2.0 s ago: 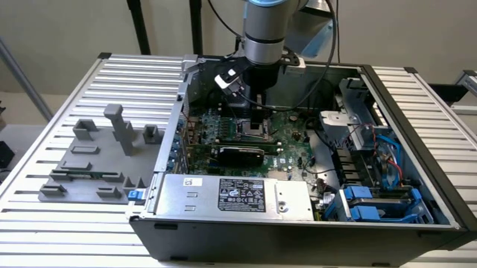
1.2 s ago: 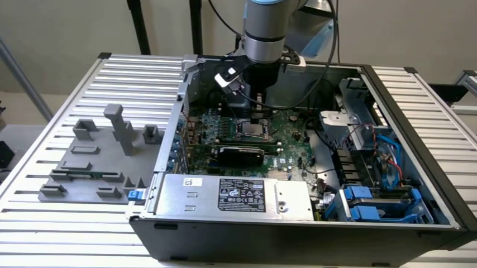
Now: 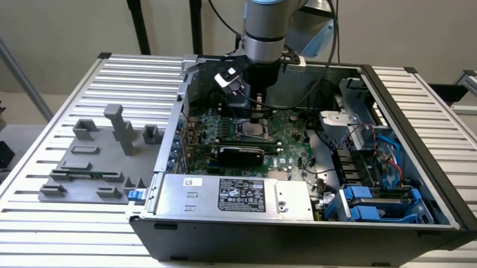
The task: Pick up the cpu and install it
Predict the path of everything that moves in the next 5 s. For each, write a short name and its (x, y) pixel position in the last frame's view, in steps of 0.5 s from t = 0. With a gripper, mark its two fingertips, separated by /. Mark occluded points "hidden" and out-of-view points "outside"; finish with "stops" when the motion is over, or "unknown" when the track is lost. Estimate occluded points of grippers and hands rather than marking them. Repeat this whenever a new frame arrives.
gripper: (255, 123)/(255, 123) (255, 123)/(255, 123) (256, 123)/(256, 122) (262, 119)/(262, 119) (271, 114)/(271, 114) (280, 111)/(280, 111) (288, 111)/(288, 111) (296, 112)/(296, 112) (297, 115)/(296, 115) (295, 118)/(295, 118) (291, 119)/(291, 119)

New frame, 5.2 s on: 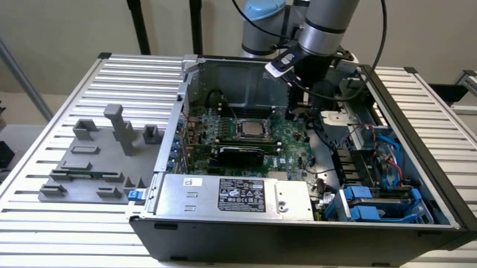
metal CPU socket load plate: (273, 123) (269, 122) (263, 124) (254, 128) stops
gripper: (288, 119)/(288, 119) (282, 119)/(282, 118) (274, 118)/(274, 118) (267, 118)/(267, 117) (259, 117)/(259, 117) (252, 117)/(252, 117) (244, 119)/(244, 119) (240, 122)/(240, 122) (240, 124)/(240, 124) (239, 127)/(239, 127) (238, 129)/(238, 129)

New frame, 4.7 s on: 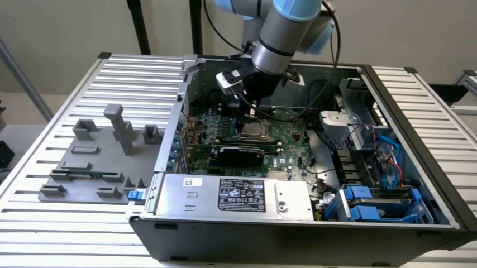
gripper: (238, 128)/(238, 128) (238, 130)/(238, 130) (238, 128)/(238, 128) (237, 125)/(237, 125) (231, 124)/(231, 124) (227, 124)/(227, 124) (227, 124)/(227, 124) (227, 124)/(227, 124) (226, 124)/(226, 124) (221, 120)/(221, 120) (219, 115)/(219, 115)

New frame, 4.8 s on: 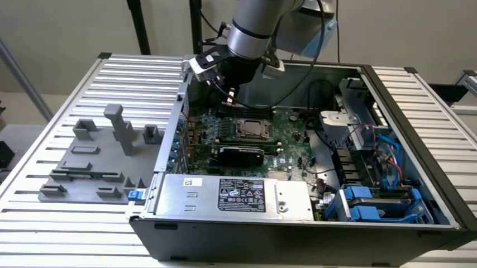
gripper: (220, 117)/(220, 117) (219, 113)/(219, 113) (219, 112)/(219, 112) (220, 110)/(220, 110) (220, 107)/(220, 107) (221, 106)/(221, 106) (221, 105)/(221, 105) (221, 103)/(222, 103) (222, 101)/(222, 101) (225, 100)/(225, 100) (232, 100)/(232, 100)

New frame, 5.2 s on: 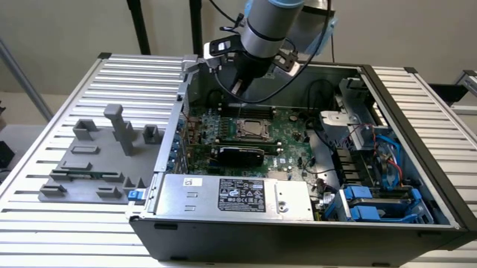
thin metal socket lever: (240, 109) (245, 110) (248, 111) (249, 112) (249, 113) stops
gripper: (236, 100)/(236, 100) (242, 101)/(242, 101) (242, 103)/(242, 103) (241, 106)/(242, 106) (241, 109)/(241, 109) (240, 111)/(240, 111) (240, 113)/(240, 113) (240, 114)/(240, 114) (241, 114)/(241, 114) stops

